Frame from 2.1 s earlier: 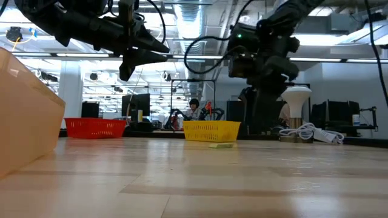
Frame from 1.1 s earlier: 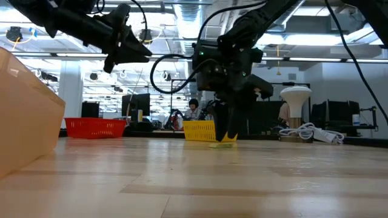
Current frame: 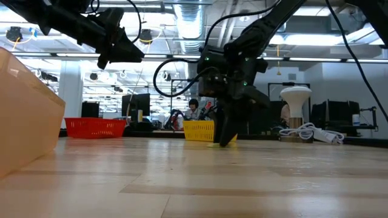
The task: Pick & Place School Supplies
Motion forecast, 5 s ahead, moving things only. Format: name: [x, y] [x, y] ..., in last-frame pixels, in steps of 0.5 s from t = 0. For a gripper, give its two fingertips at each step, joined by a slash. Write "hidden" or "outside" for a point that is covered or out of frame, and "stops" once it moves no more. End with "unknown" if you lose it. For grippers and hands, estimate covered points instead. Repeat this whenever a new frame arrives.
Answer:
flat yellow-green eraser: [219, 145] [209, 145] [207, 145] [204, 144] [204, 144] [204, 144] [204, 144] [205, 144] [207, 143] [209, 143] [201, 144]
robot's left gripper: [142, 61]/[144, 57] [142, 61]/[144, 57] [142, 60]/[144, 56] [144, 59]/[146, 55] [161, 89]/[163, 82] [197, 116]/[201, 112] [194, 133]/[196, 131] [194, 149]/[197, 147] [203, 158]/[207, 156] [204, 158]/[205, 158] [199, 143]/[199, 143]
robot's right gripper: [230, 157]/[224, 158] [219, 160]/[218, 160] [203, 134]/[203, 134] [181, 86]/[181, 86] [194, 17]/[193, 26] outside/[202, 12] outside/[205, 8] outside/[203, 7] outside/[202, 5] stops

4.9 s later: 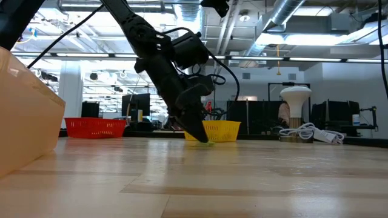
flat yellow-green eraser: [203, 144] [193, 145] [193, 145] [193, 145] [193, 145] [193, 145] [195, 145] [197, 145] [200, 144] stops
robot's left gripper: [203, 144]/[203, 144] [195, 123]/[195, 123] [188, 129]/[188, 129] [181, 134]/[182, 134] [179, 140]/[179, 140] [170, 147]/[170, 147] [176, 147]/[176, 147] [184, 147]/[184, 147] [188, 127]/[188, 127] [178, 92]/[178, 92] [162, 93]/[162, 93]
robot's right gripper: outside/[202, 4] outside/[200, 1] [220, 8]/[217, 18] [251, 55]/[249, 66] [239, 110]/[239, 110] [221, 141]/[221, 141] [210, 135]/[210, 135] [206, 129]/[206, 129] [210, 133]/[210, 133] [210, 142]/[210, 142] [208, 143]/[208, 143]

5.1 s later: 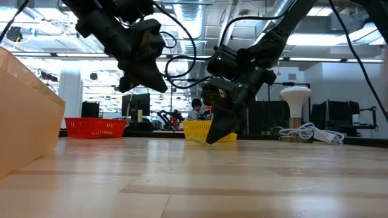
flat yellow-green eraser: [199, 142] [201, 140] [200, 140] [200, 140] [200, 140] [200, 140] [201, 139] [201, 139] [197, 139] [184, 117] [153, 90]
robot's left gripper: [166, 91]/[166, 91] [174, 102]/[179, 96] [187, 125]/[196, 114] [181, 134]/[195, 118] [184, 137]/[197, 122] [188, 143]/[200, 128] [194, 138]/[201, 129] [195, 136]/[196, 135] [194, 137]/[195, 136] [189, 109]/[189, 109] [152, 84]/[152, 83]
robot's right gripper: [208, 143]/[208, 143] [209, 144]/[209, 144] [209, 144]/[209, 144] [208, 143]/[208, 143] [207, 143]/[207, 143] [207, 142]/[207, 142] [207, 142]/[207, 142] [207, 142]/[207, 142] [200, 107]/[203, 120] [206, 51]/[206, 68] [203, 27]/[202, 42]

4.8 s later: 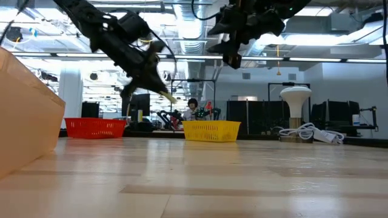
flat yellow-green eraser: [168, 96] [130, 80] [110, 92] hidden hidden hidden hidden hidden hidden hidden hidden
robot's left gripper: [167, 94]/[167, 94] [131, 77]/[131, 77] [103, 88]/[103, 88] [101, 97]/[102, 97] [99, 97]/[105, 96] [132, 40]/[134, 32] outside outside outside outside outside
robot's right gripper: [208, 34]/[207, 49] [199, 24]/[198, 40] [195, 19]/[194, 34] [192, 16]/[191, 30] [192, 15]/[191, 29] outside outside outside outside outside outside/[333, 6]

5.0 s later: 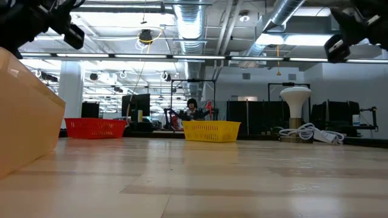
robot's left gripper: outside [98, 35]/[92, 27] [109, 56]/[105, 51] [84, 25]/[74, 17] outside outside outside outside [102, 29]/[101, 26] stops
robot's right gripper: outside/[333, 6] [350, 25]/[336, 37] [350, 29]/[335, 40] stops

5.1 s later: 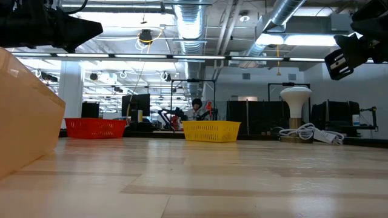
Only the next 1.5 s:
robot's left gripper: [103, 29]/[102, 26] [108, 39]/[106, 37] [111, 49]/[109, 47] [112, 54]/[111, 53]

